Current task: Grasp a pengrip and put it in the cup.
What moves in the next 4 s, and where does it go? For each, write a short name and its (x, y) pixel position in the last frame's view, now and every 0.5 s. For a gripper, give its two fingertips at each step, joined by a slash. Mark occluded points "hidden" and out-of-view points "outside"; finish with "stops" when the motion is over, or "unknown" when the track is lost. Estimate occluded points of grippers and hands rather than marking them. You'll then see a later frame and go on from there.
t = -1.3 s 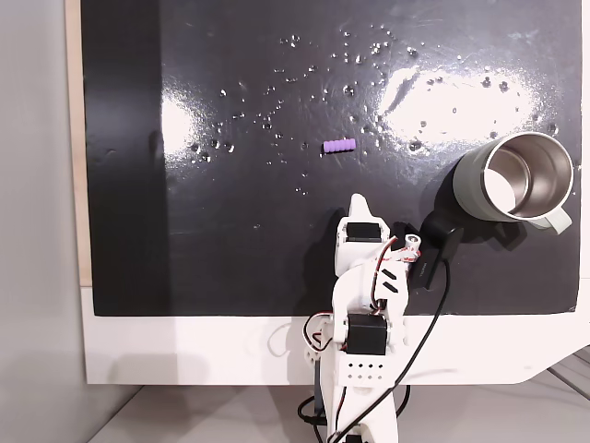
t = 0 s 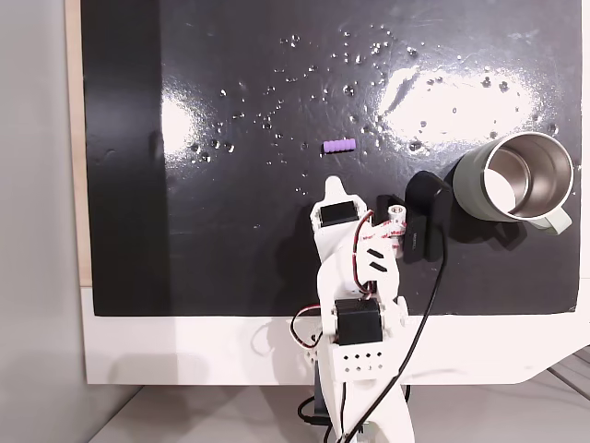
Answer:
purple pen grip: (339, 146) hidden hidden hidden hidden hidden hidden hidden (531, 190)
gripper: (340, 187)/(340, 187) (334, 157)/(334, 157) (342, 158)/(344, 134) (341, 162)/(344, 139) (341, 161)/(342, 154) (355, 148)/(355, 147) (417, 145)/(417, 143) (501, 181)/(502, 180) (534, 197)/(535, 196)

